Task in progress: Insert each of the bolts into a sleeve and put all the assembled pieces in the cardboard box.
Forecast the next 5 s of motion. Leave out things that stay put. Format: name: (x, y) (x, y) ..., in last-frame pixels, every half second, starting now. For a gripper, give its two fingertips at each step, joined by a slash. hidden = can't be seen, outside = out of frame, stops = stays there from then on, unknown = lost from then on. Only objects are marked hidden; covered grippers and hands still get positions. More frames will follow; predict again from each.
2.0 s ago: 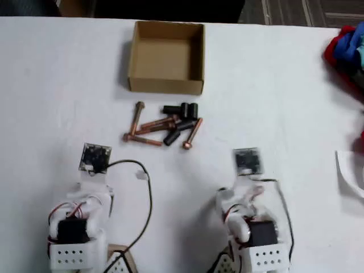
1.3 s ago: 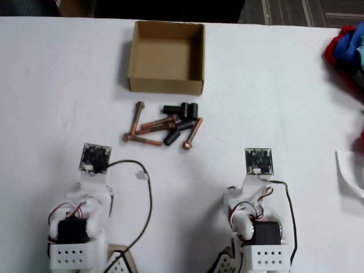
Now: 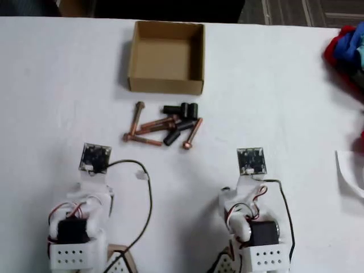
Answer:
black sleeve: (172, 138) (172, 138) (172, 138) hidden hidden hidden hidden hidden (165, 144) hidden hidden
right gripper: (226, 188)/(241, 187) (212, 147)/(225, 143) (214, 114)/(226, 108) (196, 125)/(206, 115) (178, 135)/(185, 122) (169, 141)/(175, 127) (172, 142)/(177, 128) (170, 143)/(175, 130) (164, 145)/(168, 131) (163, 150)/(162, 135) (159, 155)/(158, 139)

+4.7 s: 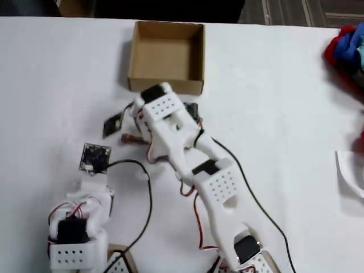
copper bolt: (140, 140) (136, 141) (133, 141) (129, 141) hidden hidden hidden (129, 138) stops
copper bolt: (193, 134) (193, 134) (193, 134) (193, 134) (193, 134) (193, 134) (193, 134) (200, 130) stops
right gripper: (163, 152)/(159, 137) (157, 156)/(157, 139) (151, 159)/(155, 142) (146, 162)/(153, 144) (145, 159)/(148, 144) (145, 156)/(143, 143) (151, 152)/(149, 142) (168, 140)/(167, 130) (176, 138)/(175, 129) (180, 138)/(179, 129) (183, 138)/(181, 128)

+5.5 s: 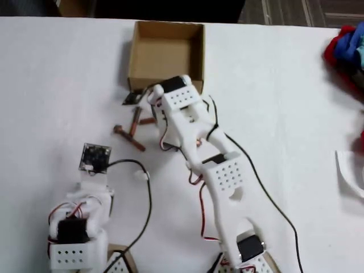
copper bolt: (202, 130) hidden hidden hidden (215, 133) stops
black sleeve: hidden hidden hidden hidden (227, 143) (226, 149) (225, 151) (225, 151) (225, 151) (225, 151) (222, 153)
left gripper: (91, 191)/(98, 191) (91, 191)/(98, 191) (91, 191)/(98, 191) (91, 191)/(98, 191) (91, 191)/(98, 191) (37, 165)/(41, 165) (33, 151)/(38, 151) (60, 147)/(68, 148) (78, 152)/(91, 157) (113, 138)/(137, 143) (117, 135)/(141, 138)
right gripper: (183, 138)/(182, 128) (192, 137)/(193, 127) (202, 138)/(205, 129) (213, 142)/(218, 136) (224, 147)/(232, 143) (222, 152)/(230, 148) (221, 154)/(230, 151) (221, 154)/(230, 151) (221, 154)/(230, 151) (221, 154)/(230, 151) (218, 156)/(226, 152)

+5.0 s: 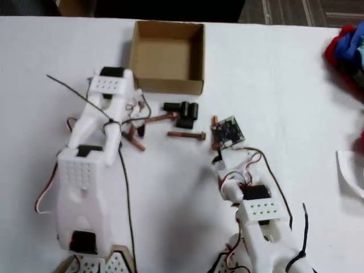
copper bolt: (129, 138) (129, 138) (122, 147) (119, 150) (119, 149) (118, 147) (118, 147) (119, 146) (121, 139) stops
left gripper: (117, 135)/(141, 138) (118, 136)/(141, 139) (117, 155)/(125, 158) (115, 157)/(121, 160) (115, 158)/(122, 160) (115, 139)/(124, 141) (116, 139)/(127, 140) (117, 137)/(128, 139) (117, 130)/(125, 131) stops

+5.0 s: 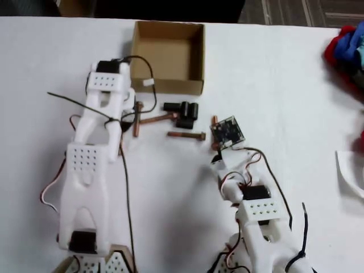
copper bolt: (122, 138) (126, 133) (116, 114) (100, 89) (141, 57) (166, 50) (173, 54) (174, 63) (170, 54) (166, 48) (165, 49)
black sleeve: (222, 153) (222, 153) (205, 142) (177, 123) (176, 87) hidden hidden hidden hidden hidden hidden
left gripper: (118, 131)/(125, 132) (122, 118)/(130, 119) (112, 101)/(121, 101) (94, 84)/(105, 84) (137, 51)/(148, 52) (160, 44)/(172, 46) (167, 48)/(179, 51) (169, 57)/(180, 60) (165, 47)/(177, 50) (160, 41)/(173, 43) (159, 42)/(171, 44)
right gripper: (218, 155)/(226, 152) (218, 155)/(226, 152) (201, 144)/(210, 140) (173, 126)/(182, 121) (170, 90)/(182, 84) (172, 87)/(183, 81) (173, 85)/(184, 80) (173, 85)/(184, 80) (170, 85)/(181, 80) stops

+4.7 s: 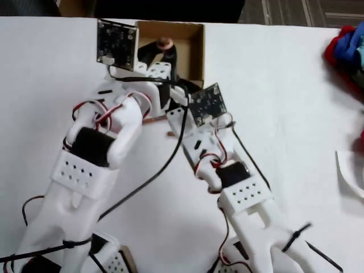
copper bolt: (165, 49) (165, 48) (174, 72) (175, 73) (176, 83) (177, 94) (178, 91) (191, 87) (190, 53) (194, 56) (195, 56)
black sleeve: hidden hidden hidden hidden (176, 87) (175, 90) (175, 86) (189, 82) (188, 51) hidden hidden
left gripper: (159, 43)/(171, 45) (159, 42)/(171, 44) (168, 67)/(179, 70) (169, 68)/(181, 71) (167, 77)/(177, 80) (160, 83)/(178, 98) (121, 71)/(143, 77) (55, 85)/(77, 87) (60, 117)/(80, 118) (66, 128)/(85, 128) (67, 131)/(86, 131)
right gripper: (168, 84)/(179, 78) (168, 86)/(180, 80) (170, 86)/(181, 81) (171, 87)/(183, 81) (170, 90)/(181, 85) (169, 92)/(181, 86) (169, 89)/(181, 83) (184, 86)/(195, 80) (184, 55)/(195, 50) (189, 55)/(199, 51) (190, 55)/(201, 51)

